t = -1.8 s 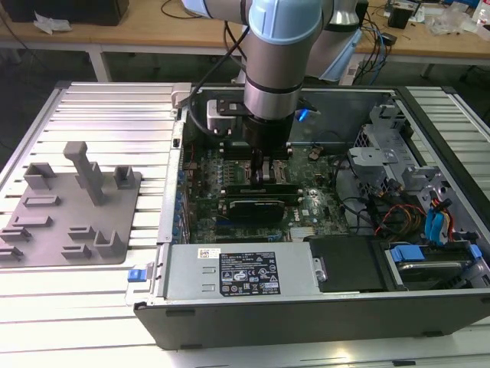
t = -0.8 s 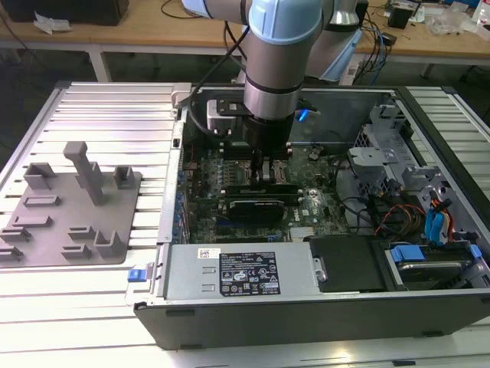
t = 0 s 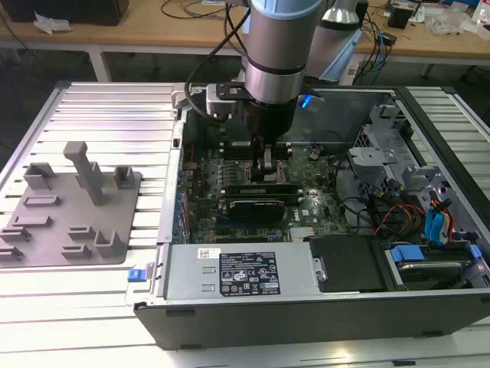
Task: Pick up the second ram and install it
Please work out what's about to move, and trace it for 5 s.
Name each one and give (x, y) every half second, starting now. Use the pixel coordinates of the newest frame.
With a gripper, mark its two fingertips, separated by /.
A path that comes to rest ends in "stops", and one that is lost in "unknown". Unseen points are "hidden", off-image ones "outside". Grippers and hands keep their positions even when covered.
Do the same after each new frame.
gripper: (253, 187)/(254, 190) (257, 186)/(257, 189) (264, 186)/(265, 189) (265, 188)/(265, 188) (267, 188)/(267, 188) (269, 188)/(269, 188) (270, 188)/(270, 188) (287, 187)/(287, 187) (288, 189)/(288, 189) stops

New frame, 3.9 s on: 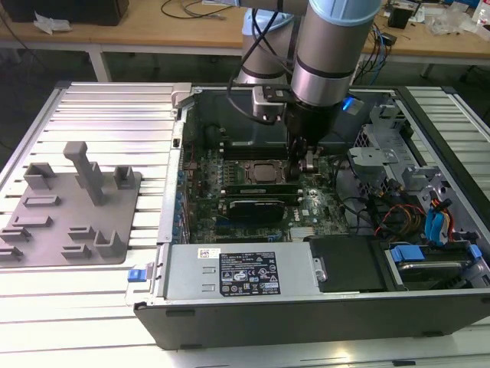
gripper: (288, 188)/(288, 188) (288, 190)/(288, 190) (290, 192)/(290, 192) (289, 193)/(289, 193) (289, 195)/(289, 195) (289, 196)/(289, 196) (289, 193)/(289, 193) (290, 189)/(290, 189) (288, 189)/(288, 189) (275, 190)/(275, 190) (265, 190)/(265, 190)

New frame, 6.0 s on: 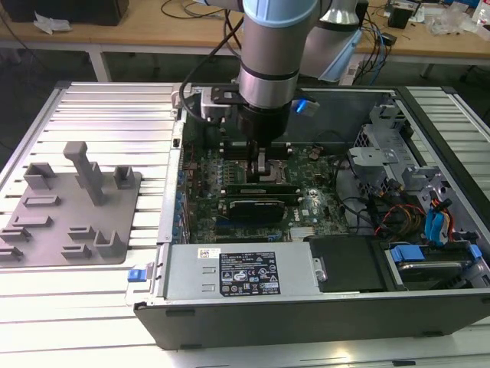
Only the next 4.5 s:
gripper: (250, 190)/(250, 190) (248, 191)/(248, 191) (245, 194)/(245, 194) (244, 196)/(244, 196) (244, 196)/(244, 196) (244, 197)/(244, 197) (245, 191)/(245, 191) (245, 185)/(245, 185) (256, 185)/(256, 185) (265, 185)/(265, 185)

